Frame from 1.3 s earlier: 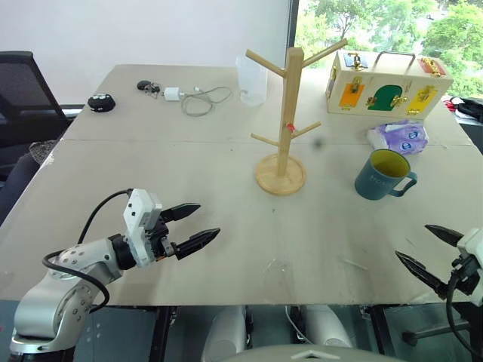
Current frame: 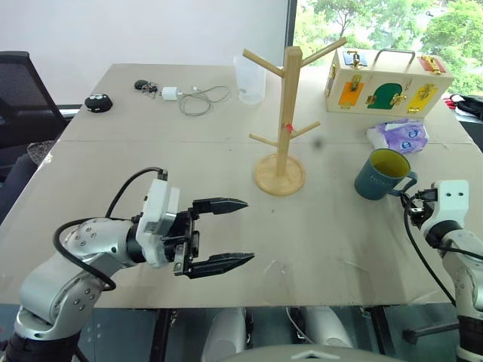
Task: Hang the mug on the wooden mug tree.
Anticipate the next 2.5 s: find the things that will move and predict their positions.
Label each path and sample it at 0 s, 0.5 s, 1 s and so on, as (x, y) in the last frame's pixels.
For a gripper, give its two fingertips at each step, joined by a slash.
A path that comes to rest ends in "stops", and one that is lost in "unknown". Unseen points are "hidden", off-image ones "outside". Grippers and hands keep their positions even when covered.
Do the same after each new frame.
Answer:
teal mug with yellow-green interior: (384, 175) (383, 179) (345, 168) (309, 158) (291, 156) (273, 154)
left gripper: (248, 204)/(254, 255) (247, 202)/(253, 253) (230, 190)/(242, 233) (212, 184)/(229, 222) (201, 185)/(220, 223) (191, 186)/(210, 224)
right gripper: (426, 191)/(401, 194) (414, 181)/(403, 185) (372, 152)/(368, 157) (335, 133)/(332, 138) (316, 130)/(313, 134) (297, 126)/(294, 130)

